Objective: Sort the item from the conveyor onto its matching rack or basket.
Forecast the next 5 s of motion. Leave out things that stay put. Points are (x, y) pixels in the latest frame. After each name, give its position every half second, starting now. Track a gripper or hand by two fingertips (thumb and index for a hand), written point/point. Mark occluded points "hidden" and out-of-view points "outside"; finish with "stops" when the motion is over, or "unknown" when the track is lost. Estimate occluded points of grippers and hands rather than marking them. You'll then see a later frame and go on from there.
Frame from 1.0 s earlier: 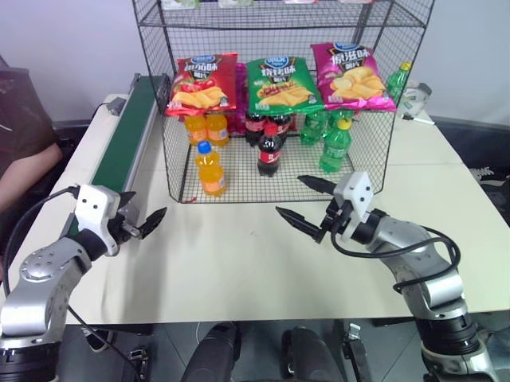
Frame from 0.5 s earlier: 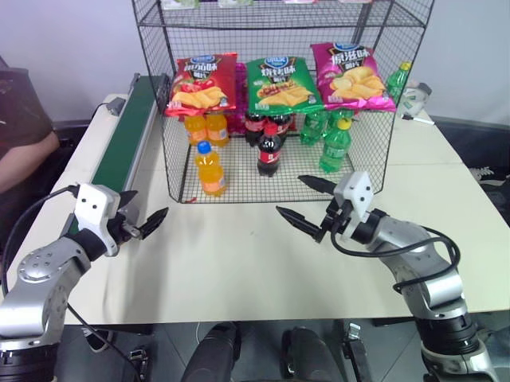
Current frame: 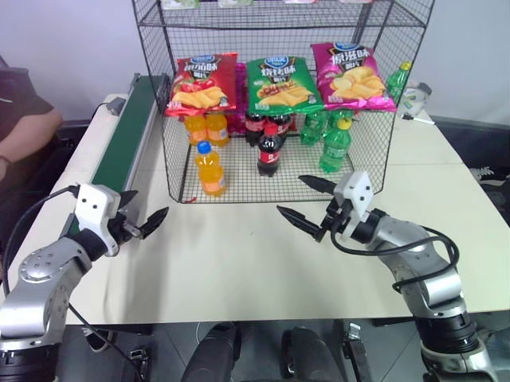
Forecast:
orange soda bottle with blue cap: (210, 169) (210, 169) (210, 169) (192, 162) (163, 123) (134, 83) (124, 85) (116, 101) (106, 119) (94, 140) (81, 164)
left gripper: (139, 190)/(169, 207) (142, 190)/(172, 205) (142, 194)/(173, 207) (143, 196)/(175, 206) (110, 190)/(149, 195) (77, 185)/(123, 184) (70, 180)/(119, 178) (71, 179)/(119, 176) (70, 178)/(118, 175) (61, 176)/(108, 172) (46, 171)/(93, 166)
right gripper: (277, 205)/(298, 177) (276, 203)/(299, 174) (275, 202)/(298, 174) (273, 201)/(296, 174) (259, 212)/(281, 183) (244, 224)/(265, 192) (239, 223)/(260, 194) (237, 220)/(258, 191) (235, 220)/(256, 191) stops
human hand: outside (120, 154)/(148, 160) (188, 158)/(209, 158) (161, 141)/(179, 135) (137, 100)/(155, 97) (113, 59)/(131, 58) outside outside outside outside outside

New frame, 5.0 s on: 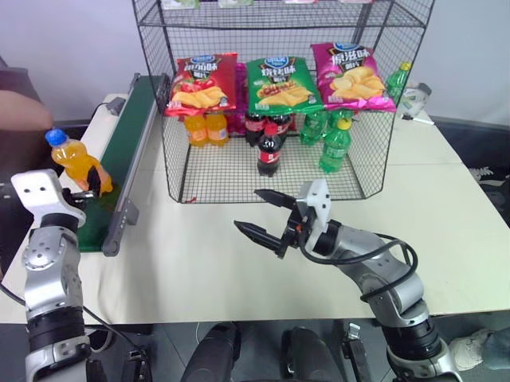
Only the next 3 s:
orange soda bottle with blue cap: (81, 164) (71, 183) (105, 132) (183, 166) (204, 163) (206, 169) (205, 169)
left gripper: (46, 171)/(93, 166) (45, 170)/(83, 164) (76, 121)/(123, 116) (163, 153)/(199, 154) (189, 151)/(215, 151) (183, 149)/(222, 149) (172, 143)/(206, 148)
right gripper: (233, 221)/(254, 191) (233, 221)/(253, 191) (233, 222)/(253, 191) (259, 206)/(281, 177) (265, 205)/(288, 177) stops

